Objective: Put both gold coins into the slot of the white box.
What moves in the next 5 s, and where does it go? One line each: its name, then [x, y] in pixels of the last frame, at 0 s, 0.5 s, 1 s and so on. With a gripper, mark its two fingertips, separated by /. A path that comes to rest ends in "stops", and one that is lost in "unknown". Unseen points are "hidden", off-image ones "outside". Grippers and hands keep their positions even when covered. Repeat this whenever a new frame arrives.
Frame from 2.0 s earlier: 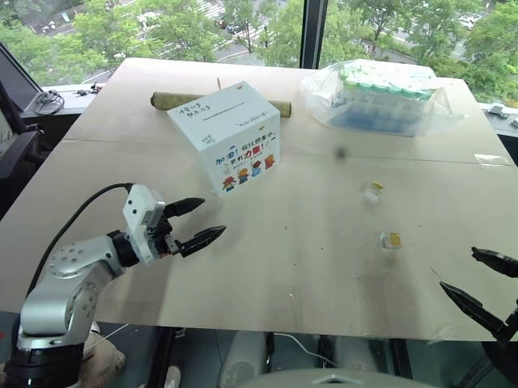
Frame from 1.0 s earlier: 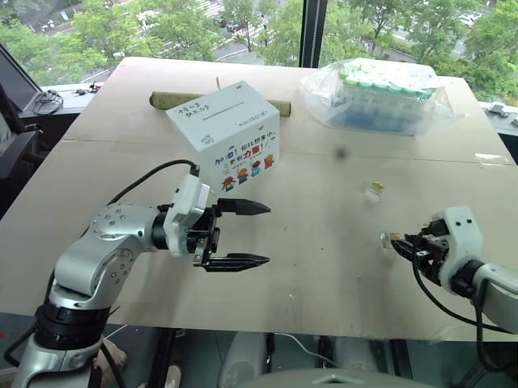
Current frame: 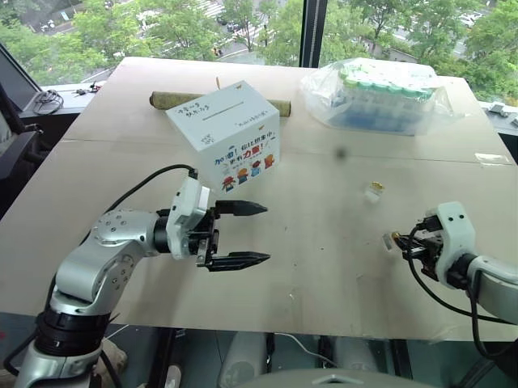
gold coin: [396, 237] [371, 219] [339, 196] [331, 190] [333, 205] [333, 206] [333, 206] [332, 203] [332, 197] [265, 109] [226, 99]
left gripper: [268, 209]/[271, 256] [296, 199]/[298, 233] [329, 193]/[329, 213] [332, 188]/[334, 200] [333, 189]/[333, 200] [330, 194]/[329, 206] [329, 198]/[329, 211] [328, 199]/[329, 209] [327, 196]/[327, 199] [261, 112]/[262, 114] [223, 100]/[225, 103]
right gripper: [398, 235]/[394, 238] [374, 215]/[371, 220] [343, 192]/[341, 199] [337, 185]/[333, 192] [338, 200]/[334, 208] [339, 200]/[335, 208] [339, 200]/[334, 208] [338, 195]/[332, 208] [336, 183]/[325, 205] [369, 158]/[346, 200] [379, 133]/[354, 183]

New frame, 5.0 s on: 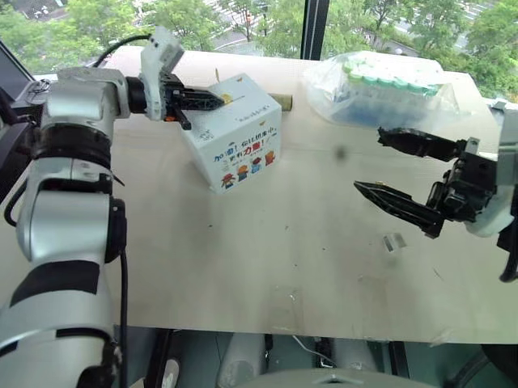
gold coin: [377, 186] [377, 186] hidden [377, 186] [377, 184] [376, 184] [376, 183] [378, 180] [373, 152] [329, 161] [329, 167]
left gripper: [223, 100]/[225, 103] [221, 96]/[229, 107] [253, 116]/[255, 136] [292, 179]/[295, 205] [287, 183]/[291, 208] [285, 183]/[290, 208] [285, 183]/[290, 208] [287, 186]/[291, 210] [296, 162]/[304, 179] [322, 161]/[325, 174] [324, 160]/[325, 174]
right gripper: [379, 133]/[354, 183] [375, 151]/[349, 197] [391, 158]/[363, 179] [387, 179]/[373, 191] [380, 180]/[376, 187] [379, 180]/[375, 187] [379, 180]/[375, 186] [380, 178]/[377, 182] [377, 150]/[373, 154] [337, 156]/[332, 163] [338, 162]/[332, 169]

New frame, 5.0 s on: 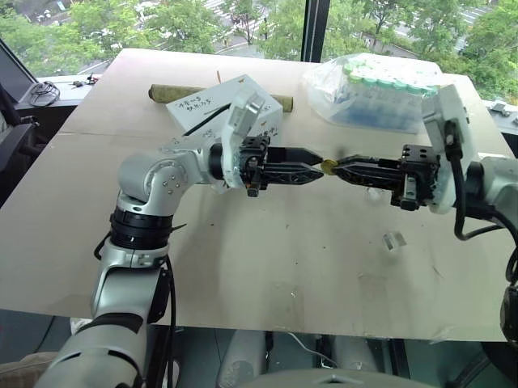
gold coin: [329, 167] [328, 167] [328, 168] [330, 164] [286, 116] [237, 90] [220, 90] [222, 98] [225, 101] [227, 102] hidden
left gripper: [324, 160]/[325, 174] [324, 165]/[325, 171] [324, 167]/[325, 171] [325, 164]/[325, 167] [280, 116]/[281, 120] [233, 89]/[235, 92] [217, 90]/[218, 92] [219, 97]/[220, 100] [221, 100]/[223, 103] [221, 91]/[225, 98] [248, 93]/[255, 107]
right gripper: [338, 162]/[332, 169] [336, 162]/[330, 170] [336, 162]/[330, 171] [333, 156]/[327, 176] [358, 147]/[350, 169] [361, 146]/[350, 169] [362, 146]/[351, 170] [365, 139]/[353, 164] [369, 129]/[355, 154] [368, 121]/[354, 148] [389, 137]/[368, 169]

